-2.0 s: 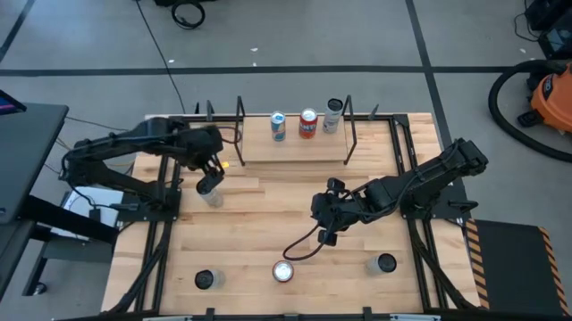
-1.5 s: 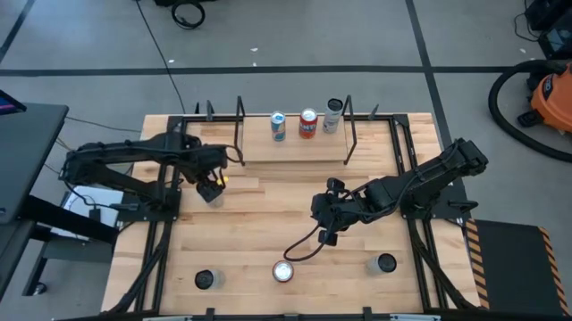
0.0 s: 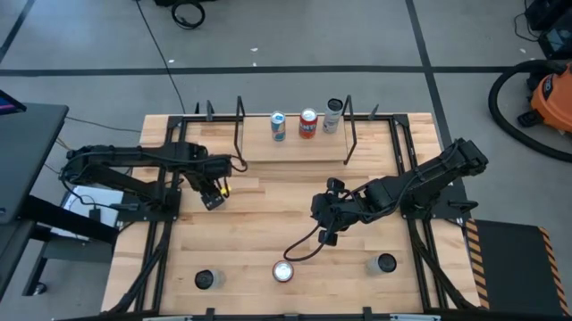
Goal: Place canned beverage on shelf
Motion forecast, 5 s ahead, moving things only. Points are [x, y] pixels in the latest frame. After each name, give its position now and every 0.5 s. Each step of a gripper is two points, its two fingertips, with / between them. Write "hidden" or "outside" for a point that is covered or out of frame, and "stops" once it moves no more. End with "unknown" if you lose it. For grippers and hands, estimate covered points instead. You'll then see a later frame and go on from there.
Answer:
silver can with black lid: [209, 193] [229, 181] [242, 143] [250, 127] [250, 120] [252, 125] [254, 128] stops
robot's left gripper: [208, 186]/[215, 198] [219, 169]/[225, 182] [228, 132]/[233, 146] [239, 114]/[242, 130] [241, 107]/[243, 122] [246, 114]/[247, 128] [250, 119]/[250, 132] [253, 118]/[253, 131] [255, 116]/[254, 131] stops

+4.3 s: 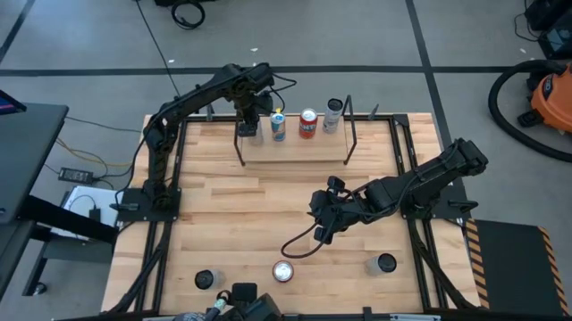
robot's left gripper: [253, 115]/[253, 130] [255, 115]/[254, 131] [256, 102]/[256, 118] [260, 109]/[263, 125] [266, 134]/[266, 150] [269, 149]/[269, 165] [247, 151]/[247, 168] [235, 162]/[235, 179] [229, 173]/[229, 190] stops
robot's right gripper: [308, 213]/[310, 206] [308, 214]/[311, 206] [309, 215]/[311, 207] [311, 221]/[313, 213] [316, 217]/[318, 209] [321, 224]/[323, 216] [323, 228]/[325, 220] [317, 230]/[318, 221] [305, 235]/[305, 226] [302, 230]/[302, 218] [300, 232]/[299, 220]

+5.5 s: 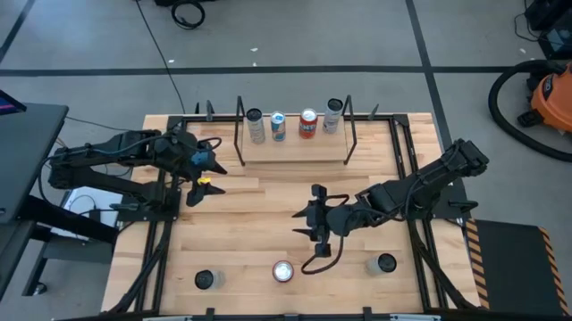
robot's right gripper: [294, 231]/[293, 218] [299, 250]/[293, 225] [297, 249]/[291, 221] [299, 257]/[289, 230] [297, 266]/[282, 241] [297, 281]/[277, 261] [288, 274]/[272, 253] [286, 272]/[272, 251] [297, 279]/[276, 263] [292, 280]/[272, 264] [292, 282]/[272, 266]

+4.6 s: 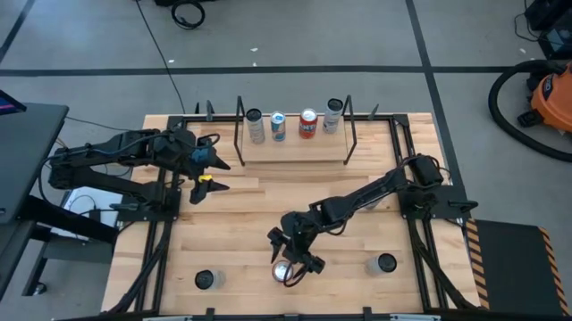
red soda can: [282, 271] [282, 271] [279, 268] [278, 242] [291, 174] [300, 151] [305, 144] [308, 146] stops
robot's right gripper: [293, 280]/[272, 265] [291, 281]/[273, 266] [286, 278]/[272, 264] [282, 252]/[271, 235] [289, 184]/[290, 163] [298, 141]/[309, 127] [300, 148]/[311, 135] [305, 146]/[316, 136] [306, 144]/[317, 133] stops

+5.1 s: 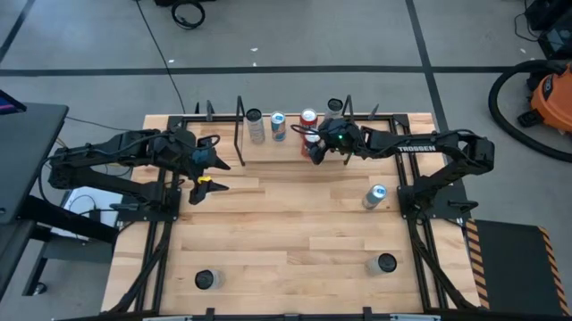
robot's right gripper: [305, 143]/[317, 131] [305, 144]/[317, 132] [304, 145]/[317, 131] [298, 144]/[308, 130] [322, 167]/[330, 150] [345, 191]/[356, 173] [362, 203]/[375, 185] [370, 205]/[386, 190] [370, 202]/[387, 188] [376, 199]/[394, 184] [372, 202]/[390, 188]

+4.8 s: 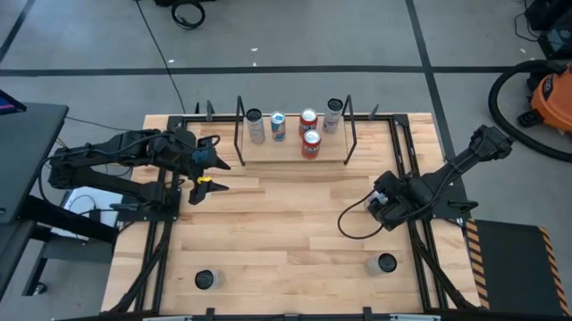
slim blue and silver can: [376, 197] [376, 197] [373, 195] [341, 185] [315, 147] [293, 126] [283, 129] [280, 138] stops
robot's right gripper: [374, 201]/[392, 187] [373, 199]/[388, 188] [371, 196]/[382, 188] [342, 182]/[352, 173] [316, 147]/[325, 138] [303, 123]/[311, 115] [285, 130]/[295, 121] [280, 140]/[289, 129] [280, 144]/[288, 134] stops

